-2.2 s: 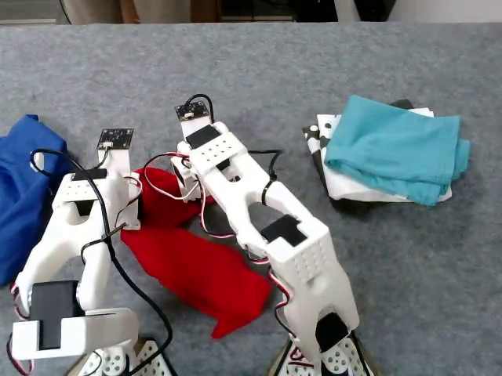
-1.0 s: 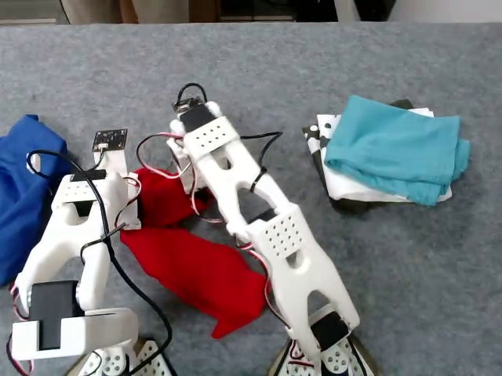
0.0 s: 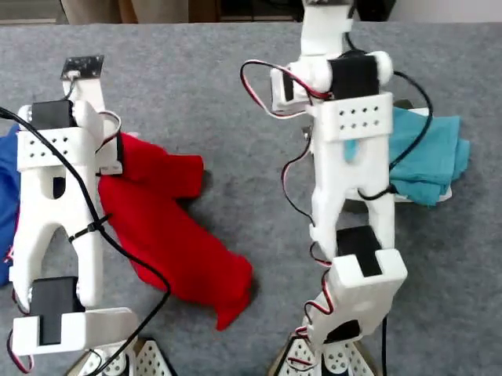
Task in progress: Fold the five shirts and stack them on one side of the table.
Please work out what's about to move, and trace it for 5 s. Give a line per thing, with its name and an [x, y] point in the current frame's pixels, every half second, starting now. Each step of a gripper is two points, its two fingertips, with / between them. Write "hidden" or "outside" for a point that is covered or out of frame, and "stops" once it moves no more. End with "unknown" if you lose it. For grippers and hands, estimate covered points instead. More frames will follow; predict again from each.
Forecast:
red shirt: [173, 233] [171, 237] [165, 240] [165, 240] [165, 240] [167, 239] [170, 238] [183, 228] [232, 192] [242, 190] [242, 190]
left gripper: [110, 179]/[103, 179] [109, 198]/[102, 198] [96, 215]/[87, 217] [99, 214]/[81, 220] [104, 210]/[64, 226] [87, 202]/[51, 221] [35, 185]/[5, 214] [33, 186]/[4, 215] [68, 193]/[36, 216] [162, 227]/[123, 225] [197, 255]/[160, 242]
right gripper: [312, 118]/[322, 117] [224, 156]/[242, 148] [162, 185]/[190, 171] [161, 184]/[189, 170] [166, 184]/[187, 173] [182, 176]/[189, 172] [194, 168]/[201, 165] [226, 141]/[233, 139] [300, 72]/[308, 72] [326, 76]/[334, 77] [326, 77]/[334, 78]

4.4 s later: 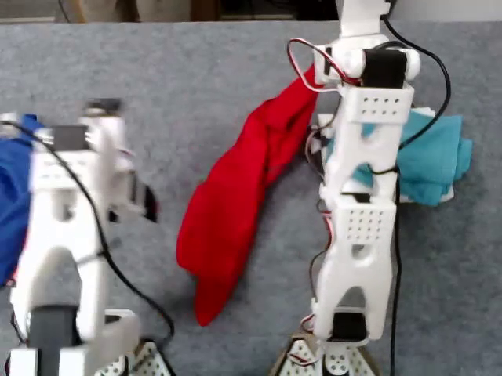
red shirt: [242, 190] [242, 190] [243, 190] [243, 190] [243, 190] [243, 190] [242, 190] [227, 189] [213, 192] [203, 198] [194, 205]
left gripper: [155, 222]/[115, 222] [190, 250]/[153, 239] [225, 278]/[190, 256] [231, 277]/[200, 253] [234, 280]/[202, 258] [225, 278]/[209, 267] [204, 269]/[197, 264] [133, 232]/[126, 232] [109, 192]/[96, 198] [138, 161]/[115, 173] [167, 131]/[134, 148]
right gripper: [325, 76]/[333, 77] [326, 77]/[334, 78] [327, 78]/[335, 79] [327, 78]/[335, 79] [327, 78]/[335, 79] [327, 78]/[335, 79] [327, 78]/[335, 79] [327, 78]/[335, 79] [325, 86]/[333, 86] [322, 100]/[329, 98] [319, 113]/[325, 109]

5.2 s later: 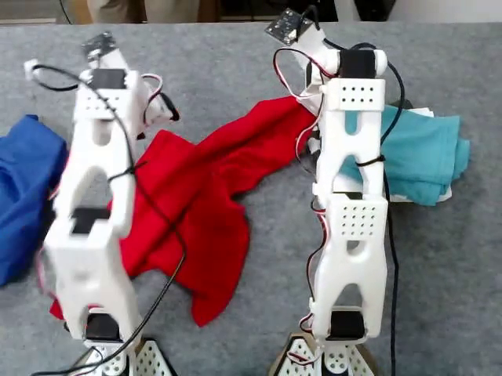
red shirt: [191, 208] [188, 209] [186, 201] [185, 187] [194, 185] [217, 201] [237, 215] [256, 221] [268, 220] [261, 218] [267, 223]
left gripper: [178, 119]/[142, 138] [181, 127]/[149, 146] [169, 119]/[145, 134] [146, 102]/[133, 110] [109, 123]/[103, 127] [50, 203]/[46, 209] [4, 268]/[0, 275] [4, 279]/[0, 284] [1, 288]/[0, 295] [2, 287]/[0, 294] [5, 280]/[0, 284]
right gripper: [318, 118]/[323, 114] [318, 118]/[323, 114] [320, 108]/[325, 103] [323, 90]/[329, 86] [338, 79]/[345, 72] [369, 76]/[380, 66] [396, 77]/[410, 64] [422, 80]/[436, 68] [437, 71]/[453, 57] [418, 76]/[432, 63] [420, 77]/[434, 64]

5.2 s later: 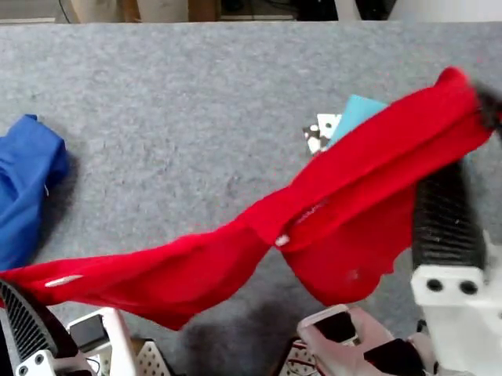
red shirt: [275, 223] [286, 204] [243, 164] [263, 181] [260, 184] [242, 170] [199, 161] [165, 147] [166, 127] [174, 134] [180, 147]
left gripper: [5, 280]/[0, 284] [5, 280]/[0, 284] [8, 267]/[0, 272] [2, 269]/[0, 276] [0, 266]/[0, 273] [0, 234]/[0, 242] [1, 172]/[0, 179] [5, 105]/[2, 112] [26, 52]/[18, 56] [57, 102]/[50, 106] [69, 128]/[62, 132]
right gripper: [457, 96]/[475, 85] [494, 16]/[500, 6] [434, 0]/[451, 0] [454, 0]/[471, 0] [465, 0]/[481, 0] [445, 0]/[461, 0] [335, 0]/[349, 0] [238, 0]/[249, 0] [208, 6]/[216, 3] [238, 34]/[244, 29] [253, 95]/[259, 90]

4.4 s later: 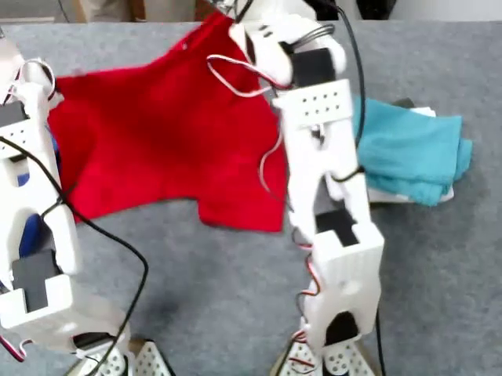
red shirt: [173, 132] [178, 145] [184, 158] [185, 163] [181, 162] [180, 162] stops
left gripper: [54, 96]/[47, 100] [67, 123]/[60, 127] [80, 150]/[73, 153] [81, 160]/[74, 164] [75, 160]/[67, 164] [91, 178]/[67, 187] [86, 170]/[49, 182] [71, 141]/[37, 152] [88, 147]/[66, 156] [82, 150]/[74, 155] [87, 164]/[71, 175]
right gripper: [235, 22]/[241, 17] [250, 83]/[256, 78] [265, 144]/[271, 138] [271, 187]/[277, 180] [272, 219]/[278, 211] [269, 229]/[281, 213] [269, 222]/[285, 197] [262, 181]/[282, 155] [252, 140]/[271, 124] [262, 146]/[269, 138] [263, 185]/[273, 170]

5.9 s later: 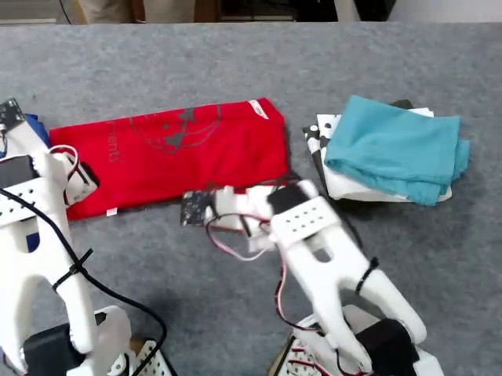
left gripper: [95, 190]/[65, 213] [95, 188]/[65, 213] [95, 187]/[66, 212] [79, 181]/[58, 210] [79, 183]/[58, 211] stops
right gripper: [267, 257]/[279, 227] [264, 247]/[273, 227] [262, 238]/[267, 227] [261, 233]/[265, 227] [262, 219]/[265, 213] [255, 192]/[258, 186] [253, 184]/[256, 178] [256, 192]/[260, 185] [261, 202]/[265, 195] [273, 222]/[277, 216] [273, 229]/[284, 208]

